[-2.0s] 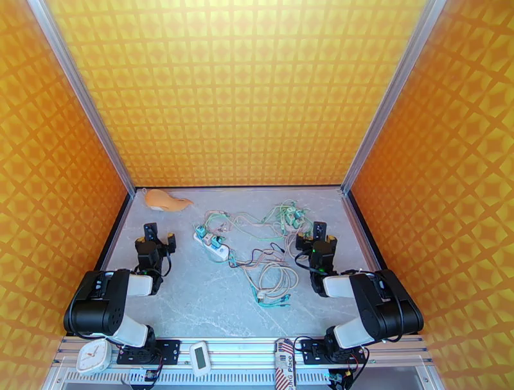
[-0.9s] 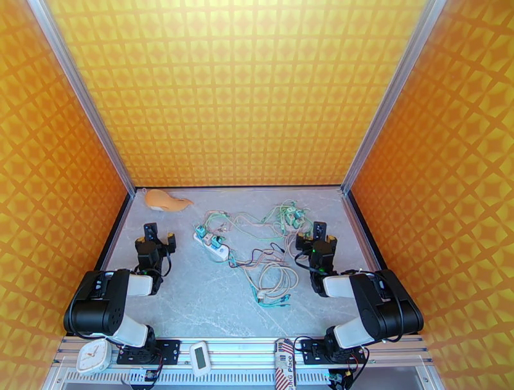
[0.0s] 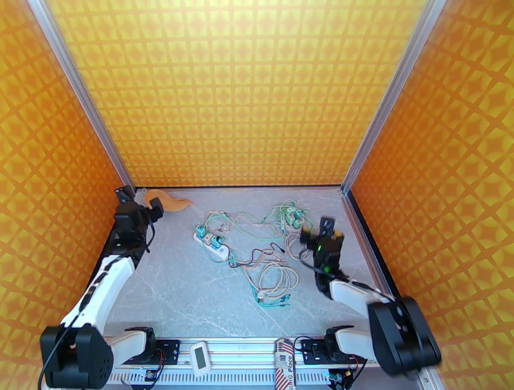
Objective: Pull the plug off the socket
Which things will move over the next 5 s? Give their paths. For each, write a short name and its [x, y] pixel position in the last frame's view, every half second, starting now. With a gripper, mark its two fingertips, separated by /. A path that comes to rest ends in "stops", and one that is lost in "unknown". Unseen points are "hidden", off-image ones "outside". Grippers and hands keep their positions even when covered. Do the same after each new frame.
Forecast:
left gripper: [127, 213]/[150, 208] [145, 233]/[161, 222] [163, 246]/[173, 233] [166, 250]/[177, 236] [166, 252]/[177, 238] [166, 252]/[176, 238] [165, 252]/[176, 238] [170, 255]/[178, 239] [177, 259]/[183, 242] [186, 259]/[191, 242] [196, 260]/[201, 243]
right gripper: [306, 230]/[339, 234] [309, 226]/[336, 228] [280, 234]/[303, 230] [230, 240]/[245, 230] [214, 245]/[227, 235] [214, 243]/[227, 233] [213, 245]/[225, 236] [213, 246]/[223, 238] [214, 246]/[223, 239] [217, 250]/[225, 244] [218, 254]/[227, 247]

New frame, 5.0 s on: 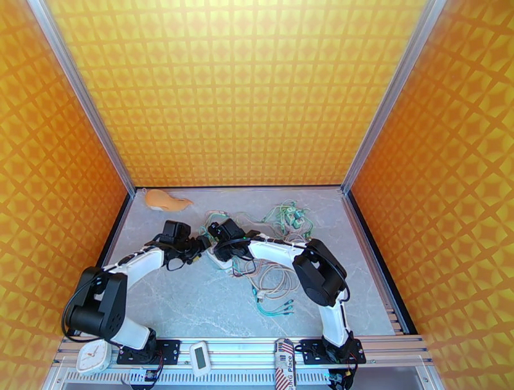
left gripper: [196, 260]/[201, 243] [200, 258]/[205, 242] [201, 257]/[206, 245] [200, 256]/[206, 244] [198, 257]/[204, 243] [196, 258]/[201, 243] [175, 251]/[184, 237] [164, 254]/[174, 239] [160, 257]/[171, 242] stops
right gripper: [218, 254]/[227, 247] [218, 254]/[227, 247] [218, 254]/[227, 247] [220, 252]/[228, 245] [223, 251]/[232, 245] [229, 252]/[237, 245] [225, 264]/[233, 257] [214, 279]/[223, 273] [207, 286]/[218, 280] [208, 280]/[220, 272] [209, 273]/[223, 263]

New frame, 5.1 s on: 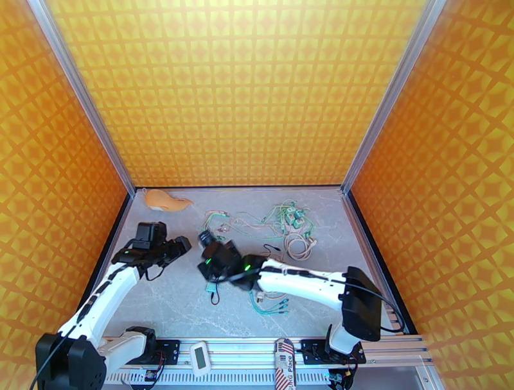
left gripper: [163, 259]/[174, 244] [180, 253]/[193, 243] [196, 248]/[210, 242] [204, 249]/[218, 243] [207, 250]/[220, 244] [208, 250]/[218, 244] [208, 250]/[217, 245] [208, 250]/[217, 244] [206, 247]/[215, 241] [203, 242]/[212, 236] [198, 243]/[206, 238]
right gripper: [209, 272]/[223, 262] [221, 264]/[237, 255] [232, 258]/[250, 251] [240, 259]/[258, 253] [243, 260]/[261, 254] [239, 263]/[256, 256] [233, 260]/[247, 253] [227, 259]/[237, 252] [224, 259]/[233, 252] [223, 258]/[232, 252] [230, 250]/[240, 244]

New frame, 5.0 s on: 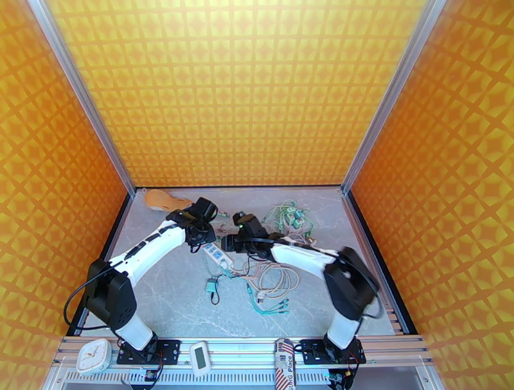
left gripper: [198, 243]/[206, 238] [216, 242]/[225, 238] [230, 247]/[239, 243] [227, 246]/[242, 242] [214, 238]/[229, 235] [198, 242]/[212, 236] [199, 242]/[212, 236] [201, 242]/[211, 236] [203, 239]/[213, 234] [200, 242]/[210, 237] [198, 246]/[207, 240]
right gripper: [230, 250]/[240, 244] [258, 250]/[269, 245] [279, 258]/[290, 255] [275, 258]/[286, 256] [263, 257]/[274, 253] [252, 255]/[263, 250] [248, 253]/[258, 249] [243, 252]/[254, 247] [242, 253]/[252, 248] [229, 254]/[238, 249] [218, 255]/[227, 249]

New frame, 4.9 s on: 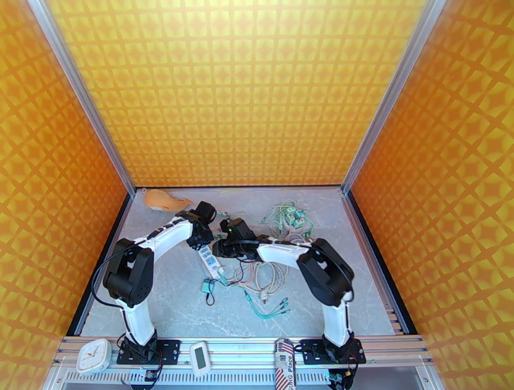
left gripper: [198, 246]/[207, 240] [198, 246]/[207, 240] [196, 239]/[206, 233] [185, 245]/[195, 239] [179, 253]/[189, 246] [177, 260]/[187, 250] [176, 262]/[186, 250] [180, 248]/[193, 236] [195, 253]/[209, 242] [195, 253]/[209, 242] [229, 269]/[243, 262]
right gripper: [219, 254]/[228, 249] [213, 256]/[221, 250] [212, 256]/[220, 250] [214, 255]/[222, 249] [228, 252]/[237, 247] [251, 248]/[262, 244] [273, 243]/[285, 240] [291, 233]/[304, 233] [298, 217]/[311, 221] [303, 205]/[315, 213] [300, 208]/[312, 216]

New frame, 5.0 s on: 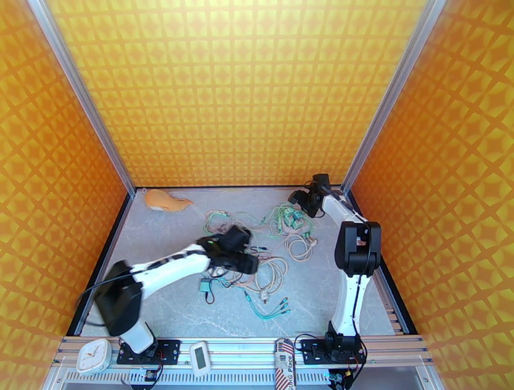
white power strip: [208, 259] [208, 259] [192, 251] [175, 242] [168, 239] stops
teal charger with black cable: [205, 286] [205, 286] [196, 285] [187, 285] stops
round socket with green plugs: [293, 221] [292, 225] [292, 228] [291, 231] [284, 236] [274, 242] [264, 247] [259, 249] [254, 249] stops
left gripper: [229, 269]/[243, 262] [249, 276]/[261, 270] [225, 262]/[237, 257] [201, 249]/[214, 244] [202, 250]/[214, 244] [219, 260]/[231, 254] [232, 266]/[244, 260] [230, 254]/[242, 250] [220, 249]/[233, 245] [212, 244]/[225, 239] [208, 241]/[222, 235]
right gripper: [300, 208]/[312, 216] [299, 213]/[311, 221] [298, 216]/[310, 225] [298, 220]/[310, 229] [295, 223]/[307, 232] [289, 227]/[301, 236] [284, 232]/[296, 241] [277, 245]/[288, 252] [273, 250]/[285, 255] [264, 257]/[277, 260] [255, 263]/[267, 263]

